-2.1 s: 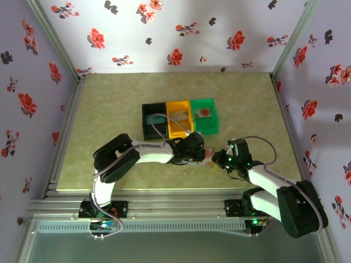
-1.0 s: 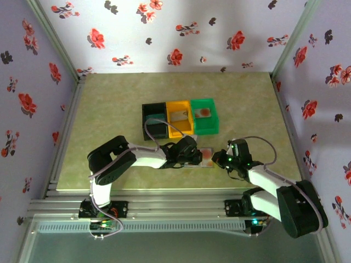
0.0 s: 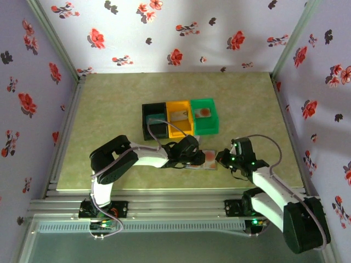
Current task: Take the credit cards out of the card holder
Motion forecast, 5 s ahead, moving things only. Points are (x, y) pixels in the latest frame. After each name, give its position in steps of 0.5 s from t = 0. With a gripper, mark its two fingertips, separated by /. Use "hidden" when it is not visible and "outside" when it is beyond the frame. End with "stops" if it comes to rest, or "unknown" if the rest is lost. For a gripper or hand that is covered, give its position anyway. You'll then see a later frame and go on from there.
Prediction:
robot's left gripper: (203, 159)/(205, 159) (203, 159)/(205, 159) (203, 159)/(206, 159) (204, 159)/(205, 159) (204, 159)/(204, 159) (202, 159)/(203, 159) (209, 154)/(212, 153) (205, 159)/(209, 159) (203, 159)/(207, 159) (200, 159)/(205, 158) (200, 159)/(204, 158)

